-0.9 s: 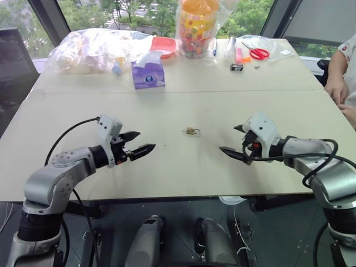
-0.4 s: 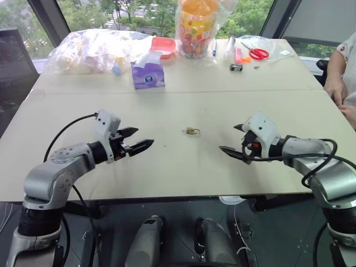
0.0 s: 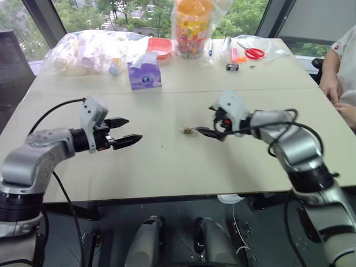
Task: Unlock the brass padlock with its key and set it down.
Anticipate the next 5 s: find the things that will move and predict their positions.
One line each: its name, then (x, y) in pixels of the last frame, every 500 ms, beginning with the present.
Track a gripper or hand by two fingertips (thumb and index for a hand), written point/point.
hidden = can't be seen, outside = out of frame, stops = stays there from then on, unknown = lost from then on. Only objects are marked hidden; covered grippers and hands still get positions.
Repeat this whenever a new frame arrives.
brass padlock: (190, 131) (189, 131) (184, 130) (182, 120) (181, 106) (183, 103) (187, 106) (182, 106) (179, 103) stops
small silver key: (182, 130) (181, 130) (176, 129) (173, 119) (171, 104) (173, 102) (177, 105) (172, 104) hidden hidden hidden
left gripper: (130, 121)/(143, 136) (136, 125)/(147, 142) (137, 122)/(149, 136) (149, 113)/(158, 123) (166, 102)/(170, 106) (172, 101)/(174, 103) (177, 104)/(178, 107) (168, 99)/(172, 106) (175, 98)/(179, 105) stops
right gripper: (209, 108)/(195, 129) (192, 122)/(184, 139) (184, 126)/(179, 134) (180, 116)/(178, 124) (178, 100)/(177, 111) (180, 98)/(178, 108) (184, 101)/(182, 111) (180, 100)/(178, 111) (177, 99)/(175, 110) (178, 97)/(174, 113) (196, 77)/(179, 105)
hand on the left: (339, 99)/(335, 103) (337, 98)/(333, 103) (333, 97)/(330, 102) (332, 97)/(329, 102) (332, 97)/(329, 102) (332, 97)/(329, 102) (333, 97)/(330, 102) (333, 97)/(330, 102) (332, 97)/(329, 102) (331, 97)/(327, 102) (353, 120)/(347, 126)

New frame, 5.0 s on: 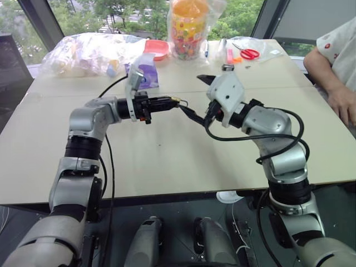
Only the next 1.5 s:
brass padlock: (179, 102) (177, 102) (177, 102) (188, 116)
left gripper: (176, 98)/(179, 103) (174, 98)/(178, 103) (175, 97)/(178, 102) (186, 112)/(189, 115)
right gripper: (196, 77)/(179, 105) (200, 77)/(181, 102) (199, 83)/(182, 108) (221, 112)/(206, 135)
hand on the left: (353, 120)/(347, 126) (355, 121)/(349, 127) (339, 107)/(334, 111) (339, 101)/(332, 105)

